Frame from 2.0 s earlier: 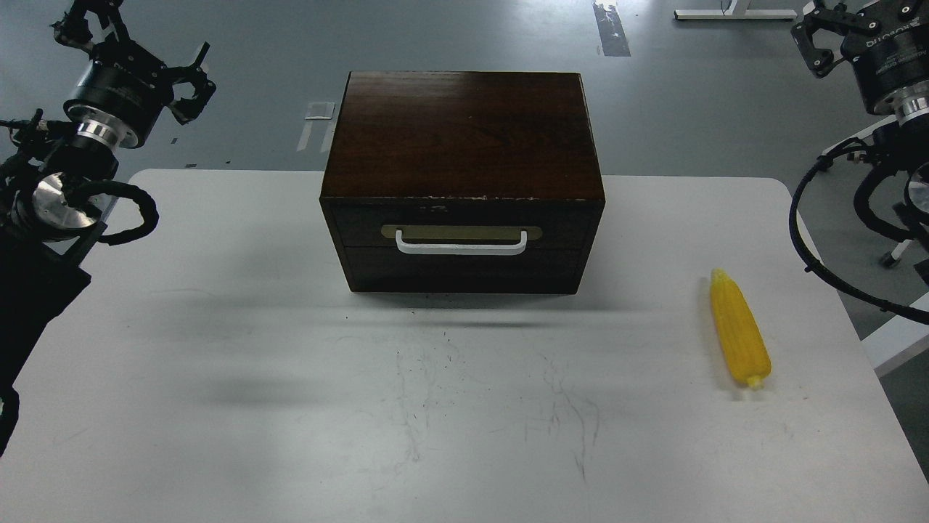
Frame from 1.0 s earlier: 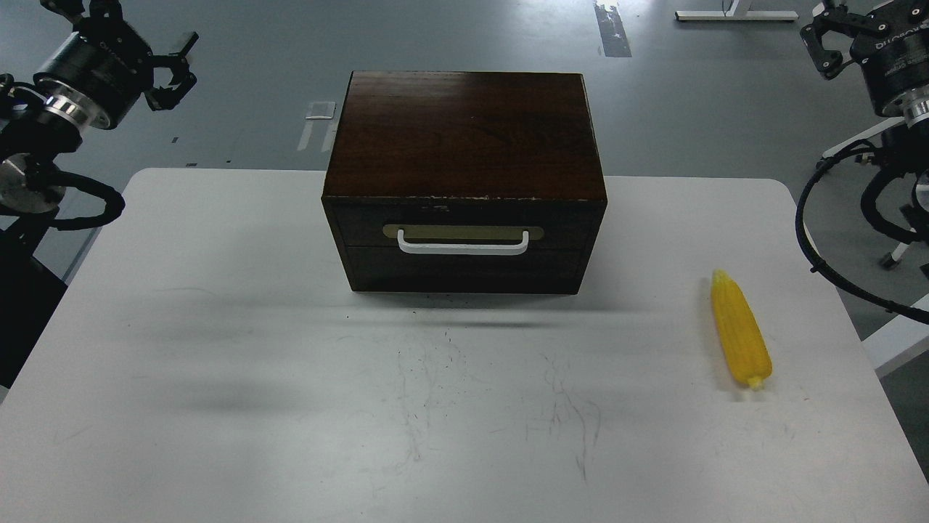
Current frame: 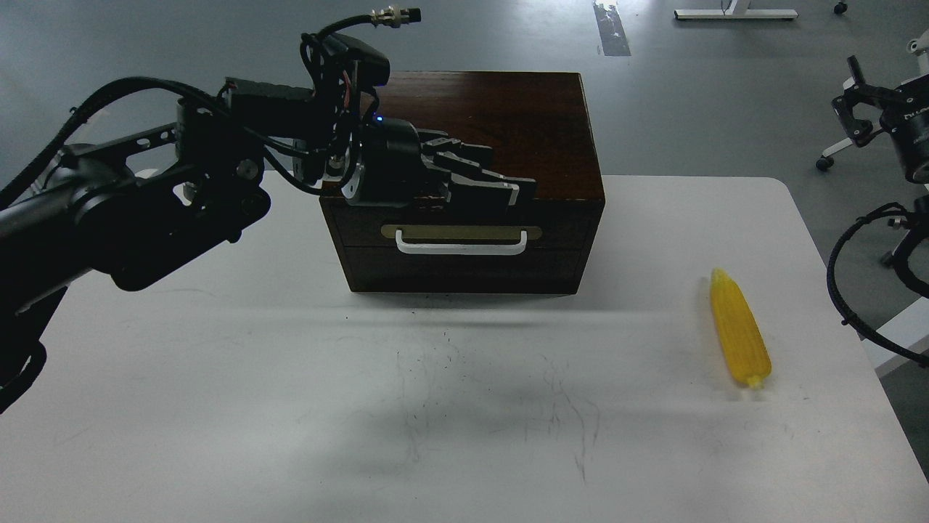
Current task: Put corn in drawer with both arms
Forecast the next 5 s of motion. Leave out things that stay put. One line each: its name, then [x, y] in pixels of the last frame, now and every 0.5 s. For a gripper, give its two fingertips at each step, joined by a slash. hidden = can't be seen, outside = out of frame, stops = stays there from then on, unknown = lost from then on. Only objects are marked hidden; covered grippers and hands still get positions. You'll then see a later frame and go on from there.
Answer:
dark wooden drawer with white handle: [462, 224] [462, 224] [462, 224] [462, 224] [462, 227] [462, 238] [462, 247] stops
robot's left gripper: [536, 168]/[498, 141] [497, 291]/[476, 239] [482, 284]/[463, 238] [466, 288]/[451, 245] [468, 285]/[459, 256] [474, 302]/[465, 272] [480, 314]/[474, 283] [476, 317]/[470, 287] [471, 306]/[464, 276] [458, 304]/[451, 276] [467, 314]/[462, 293]
robot's right gripper: outside/[862, 49] outside/[864, 71] outside/[870, 68] outside/[879, 67] outside/[884, 69] outside/[891, 72] outside/[894, 73] outside/[894, 73] outside/[898, 74] outside/[899, 74] outside/[907, 75]

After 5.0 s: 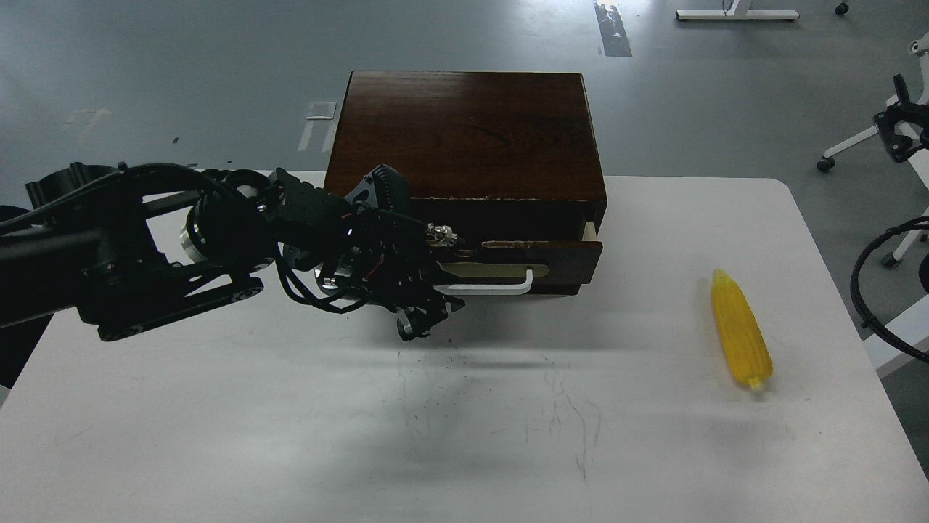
yellow corn cob: [740, 328] [740, 328] [740, 328] [740, 328] [740, 328] [740, 328] [740, 328] [747, 330] [749, 251] [673, 92] [502, 157]
robot's left gripper: [467, 314]/[463, 293] [479, 336]/[475, 306] [501, 330]/[483, 266] outside/[483, 70] outside outside/[258, 24] outside/[260, 27] outside/[251, 27] outside/[247, 30] outside/[253, 32] outside/[245, 28]
robot's right gripper: outside/[908, 75] outside/[909, 76] outside/[910, 77] outside [830, 56]/[826, 115] [762, 213]/[807, 237] [719, 293]/[762, 301] [733, 302]/[744, 303] [739, 241]/[740, 241] [627, 31]/[627, 31] [470, 156]/[470, 155]

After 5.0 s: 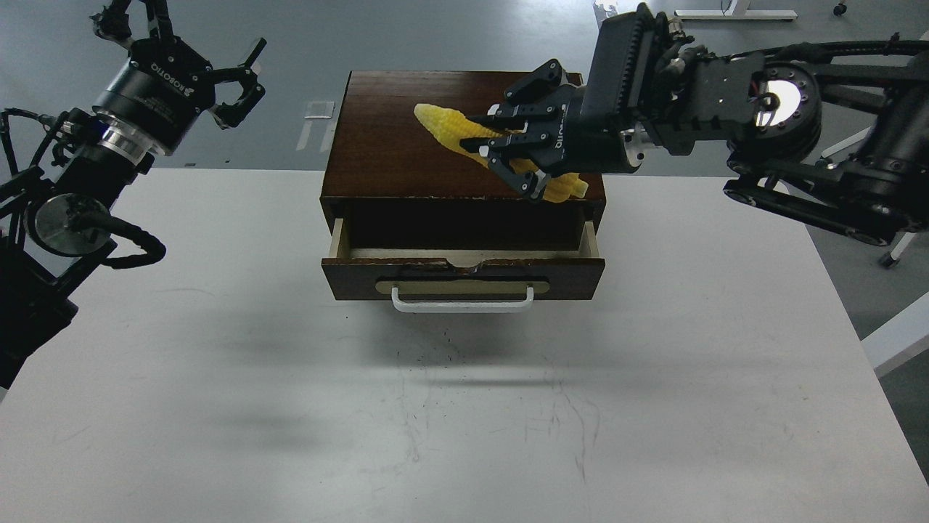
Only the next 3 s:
yellow corn cob: [502, 154] [496, 226] [482, 247] stops
robot's left gripper: outside/[247, 29] outside/[229, 24] outside/[228, 24] outside/[228, 22] outside/[222, 10] outside/[230, 13] outside/[244, 6]
robot's right gripper: [472, 150]/[472, 149] [471, 233]/[471, 206] [476, 253]/[476, 199] [481, 108]/[520, 48] outside outside outside

